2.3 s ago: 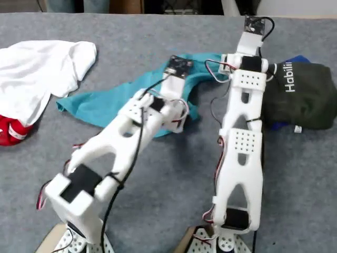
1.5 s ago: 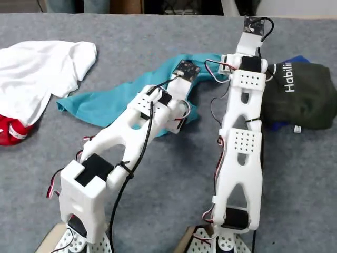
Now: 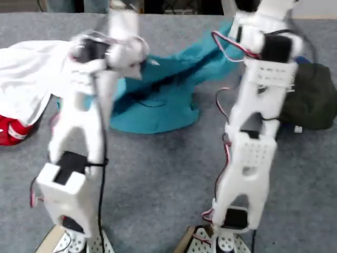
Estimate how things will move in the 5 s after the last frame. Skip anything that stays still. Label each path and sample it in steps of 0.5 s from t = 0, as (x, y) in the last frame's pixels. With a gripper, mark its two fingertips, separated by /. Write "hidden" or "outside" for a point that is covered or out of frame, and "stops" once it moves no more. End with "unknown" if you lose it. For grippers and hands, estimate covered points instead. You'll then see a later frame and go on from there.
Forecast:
teal T-shirt: (154, 86) (169, 101) (179, 112) (168, 107) (159, 105) (155, 114) (155, 115) stops
left gripper: (137, 65)/(143, 66) (89, 67)/(99, 70) (54, 69)/(67, 74) (72, 74)/(81, 77) (86, 84)/(92, 85) (83, 111)/(89, 112) (82, 118)/(90, 120) (77, 114)/(94, 119) (63, 84)/(81, 86) (68, 79)/(77, 79) (84, 87)/(92, 87)
right gripper: (232, 30)/(239, 33) (278, 18)/(287, 21) (303, 13)/(314, 16) (250, 36)/(259, 39) (208, 67)/(215, 69) (208, 126)/(217, 127) (207, 152)/(219, 151) (209, 157)/(241, 148) (216, 131)/(232, 130) (201, 89)/(210, 89) (199, 87)/(206, 87)

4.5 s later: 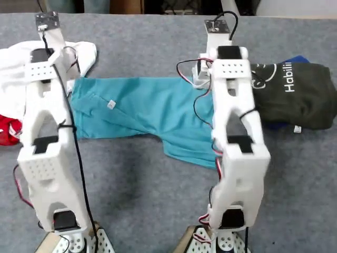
left gripper: (68, 79)/(77, 79) (84, 87)/(92, 87) (88, 83)/(96, 83) (95, 104)/(103, 104) (90, 128)/(96, 128) (68, 138)/(75, 138) (82, 134)/(88, 134) (74, 108)/(81, 108) (71, 91)/(78, 90) (57, 70)/(65, 69) (41, 106)/(50, 104)
right gripper: (201, 89)/(210, 89) (199, 87)/(206, 87) (199, 81)/(206, 81) (200, 86)/(207, 87) (200, 86)/(207, 87) (200, 86)/(207, 87) (201, 86)/(208, 87) (201, 86)/(208, 87) (209, 74)/(216, 75) (212, 65)/(220, 63) (192, 136)/(203, 130)

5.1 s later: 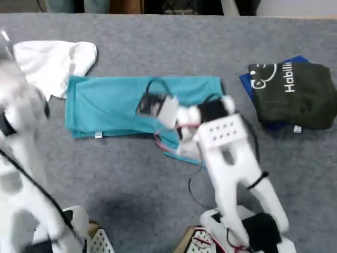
teal T-shirt: (151, 114) (151, 114) (151, 114) (149, 110) (146, 105) (145, 104) (145, 104) (145, 104) (151, 104) (170, 102) (185, 100)
left gripper: (39, 116)/(47, 114) (59, 147)/(66, 145) (60, 145)/(68, 145) (61, 145)/(68, 144) (61, 146)/(69, 145) (58, 143)/(69, 142) (59, 130)/(79, 128) (69, 120)/(85, 119) (88, 111)/(95, 111) (137, 100)/(144, 101) (192, 103)/(198, 106)
right gripper: (187, 154)/(199, 147) (187, 169)/(200, 153) (186, 161)/(194, 154) (190, 139)/(196, 134) (186, 106)/(192, 101) (194, 85)/(203, 79) (200, 87)/(210, 81) (199, 100)/(206, 97) (206, 87)/(214, 84) (248, 66)/(256, 66) (286, 66)/(294, 67)

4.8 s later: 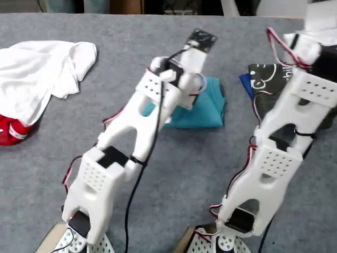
left gripper: (185, 103)/(191, 106) (202, 104)/(209, 106) (151, 82)/(158, 83) (108, 75)/(116, 76) (105, 101)/(113, 102) (124, 108)/(131, 108) (145, 114)/(152, 114) (150, 121)/(155, 122) (153, 108)/(159, 108) (162, 117)/(169, 117) (155, 119)/(161, 120)
right gripper: (287, 66)/(295, 67) (284, 65)/(292, 67) (226, 73)/(234, 72) (190, 79)/(199, 76) (209, 77)/(217, 75) (207, 83)/(214, 81) (211, 85)/(218, 82) (231, 81)/(238, 79) (241, 84)/(248, 83) (224, 111)/(232, 109) (231, 115)/(238, 114)

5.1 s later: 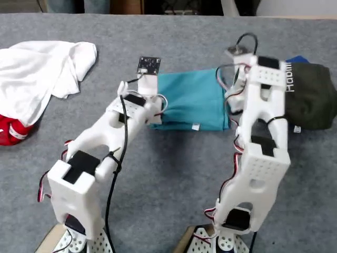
teal T-shirt: (188, 100) (188, 100) (187, 101) (187, 98) (215, 80) (260, 81) (288, 85) stops
white T-shirt: (41, 76) (41, 76) (41, 76) (41, 76) (41, 76) (41, 76) (41, 76) (45, 76) (51, 76) (100, 118) (130, 143)
left gripper: (152, 118)/(158, 119) (131, 116)/(138, 118) (119, 129)/(127, 131) (107, 139)/(115, 140) (97, 138)/(105, 138) (67, 126)/(78, 124) (39, 113)/(50, 110) (43, 105)/(51, 103) (74, 97)/(81, 99) (90, 129)/(111, 129) (77, 163)/(100, 161)
right gripper: (233, 114)/(241, 113) (212, 115)/(232, 115) (198, 115)/(219, 115) (201, 108)/(210, 108) (227, 88)/(234, 89) (274, 87)/(281, 88) (294, 85)/(302, 87) (280, 78)/(288, 79) (282, 74)/(290, 76) (219, 72)/(228, 71) (160, 86)/(169, 81)

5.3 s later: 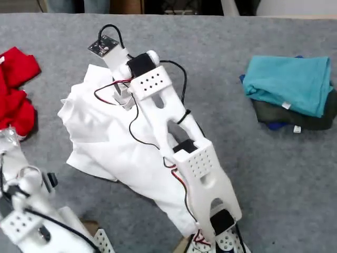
white T-shirt: (130, 143) (130, 143) (130, 143) (143, 139) (156, 134) (166, 132) (172, 134) (178, 136) (180, 136) (177, 124) (174, 108)
left gripper: (44, 187)/(57, 182) (42, 182)/(52, 177) (41, 176)/(48, 171) (44, 175)/(56, 172) (48, 174)/(63, 172) (59, 170)/(78, 168) (82, 160)/(104, 158) (106, 150)/(129, 148) (113, 144)/(138, 143) (108, 142)/(133, 139) (102, 141)/(127, 137)
right gripper: (127, 108)/(136, 102) (107, 127)/(115, 120) (87, 147)/(95, 138) (129, 128)/(136, 123) (170, 110)/(178, 108) (194, 100)/(201, 98) (190, 100)/(197, 97) (186, 100)/(193, 95) (183, 98)/(190, 93) (181, 79)/(189, 75) (180, 53)/(188, 50)

